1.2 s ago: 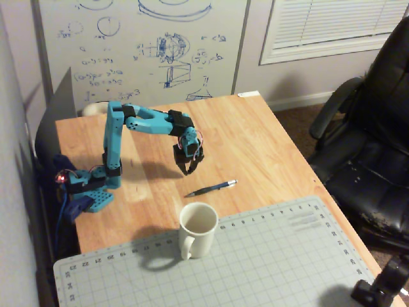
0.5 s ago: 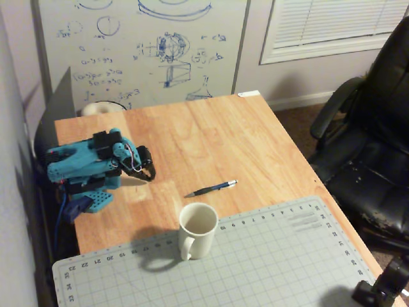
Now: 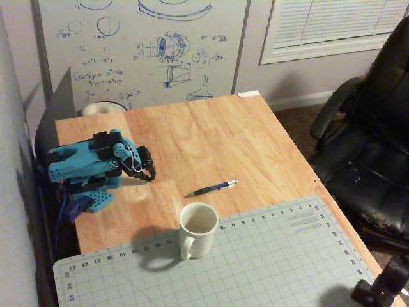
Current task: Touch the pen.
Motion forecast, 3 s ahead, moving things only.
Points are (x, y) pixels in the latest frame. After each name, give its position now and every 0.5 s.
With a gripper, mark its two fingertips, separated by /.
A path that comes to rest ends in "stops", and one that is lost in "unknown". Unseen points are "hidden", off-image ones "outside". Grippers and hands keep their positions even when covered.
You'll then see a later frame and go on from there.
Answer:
black robot gripper: (150, 181)/(153, 179) (174, 169)/(176, 167) (202, 182)/(205, 181) (206, 190)/(209, 189) stops

